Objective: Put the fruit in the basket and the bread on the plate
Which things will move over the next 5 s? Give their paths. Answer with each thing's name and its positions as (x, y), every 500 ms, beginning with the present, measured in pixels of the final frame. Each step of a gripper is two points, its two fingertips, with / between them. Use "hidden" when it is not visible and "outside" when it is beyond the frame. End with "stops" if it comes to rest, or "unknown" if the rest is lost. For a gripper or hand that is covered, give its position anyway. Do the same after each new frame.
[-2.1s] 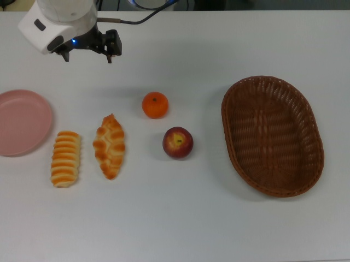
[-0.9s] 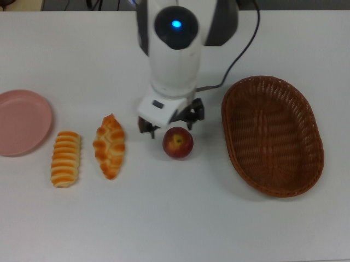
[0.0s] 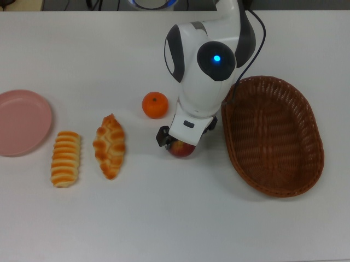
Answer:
red apple: (181, 141) (182, 141) (247, 117) (259, 110) (243, 115) (246, 112) stops
braided bread: (109, 146) (109, 146) (109, 146) (109, 146) (109, 146) (109, 146) (109, 146) (107, 148) (106, 148) (87, 146) (22, 124)
gripper: (168, 147)/(197, 137) (169, 146)/(196, 137) (233, 121)/(259, 109) (246, 113)/(267, 101) (221, 113)/(250, 103) (126, 114)/(162, 113) (89, 129)/(121, 130) (91, 134)/(115, 133) (99, 135)/(105, 134) (87, 130)/(93, 130) (26, 105)/(33, 107)

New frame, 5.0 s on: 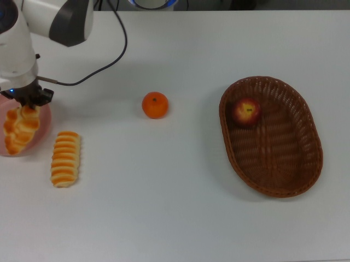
orange: (155, 105) (155, 105) (155, 105) (155, 105) (156, 105) (156, 105) (166, 108) (198, 117) (246, 133) (273, 155) (291, 158)
gripper: (26, 105)/(33, 107) (15, 102)/(30, 105) (24, 96)/(57, 102) (113, 87)/(145, 84) (143, 97)/(171, 90) (142, 106)/(168, 99) (142, 107)/(164, 101) (173, 118)/(199, 111) (233, 138)/(257, 129) (223, 143)/(253, 135) (140, 139)/(176, 140)

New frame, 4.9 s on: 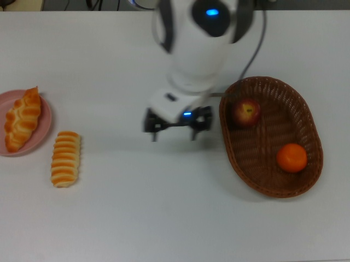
ridged bread roll: (66, 159) (66, 159) (63, 162) (54, 162) (23, 151) (20, 110) (1, 99) (2, 103) (3, 101) stops
gripper: (158, 139)/(194, 138) (68, 134)/(103, 140) (42, 143)/(75, 149) (51, 147)/(71, 151) (28, 138)/(38, 141) (17, 88)/(27, 90) outside/(5, 79) outside/(12, 83) outside/(33, 88) (51, 79)/(92, 80) (59, 78)/(99, 78)

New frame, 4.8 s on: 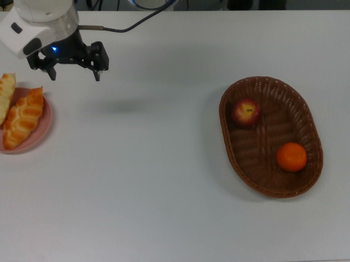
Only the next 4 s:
gripper: (55, 77)/(96, 78) (59, 78)/(99, 78) (60, 77)/(100, 77) (61, 76)/(101, 76) stops

